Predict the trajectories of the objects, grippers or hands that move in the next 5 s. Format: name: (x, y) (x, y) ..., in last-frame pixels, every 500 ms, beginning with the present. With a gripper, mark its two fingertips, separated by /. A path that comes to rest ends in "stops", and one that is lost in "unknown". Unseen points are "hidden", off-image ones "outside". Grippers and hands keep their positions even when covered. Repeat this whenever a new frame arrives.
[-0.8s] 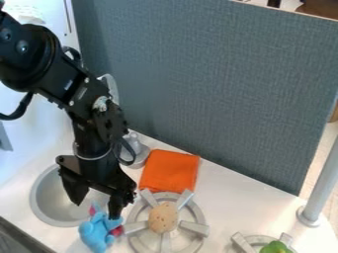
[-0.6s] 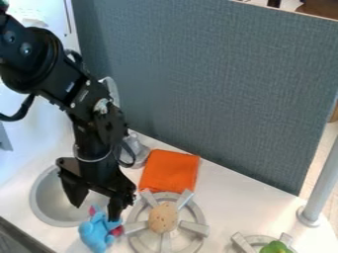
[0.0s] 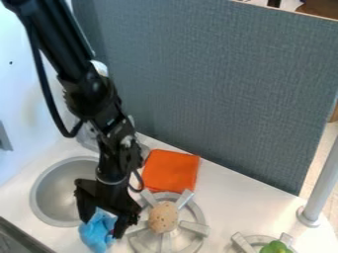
blue plush elephant: (99, 230) (93, 231) (91, 230) (100, 224) (121, 233) hidden hidden hidden hidden hidden hidden
black robot gripper: (86, 222)/(117, 238) (77, 229)/(107, 246) (77, 233)/(103, 246) (88, 228)/(112, 241) (111, 235)/(135, 244) (131, 249)/(155, 251) (142, 251)/(167, 251) (152, 251)/(179, 251) (156, 243)/(183, 244) (142, 197)/(170, 202) (132, 156)/(161, 162)

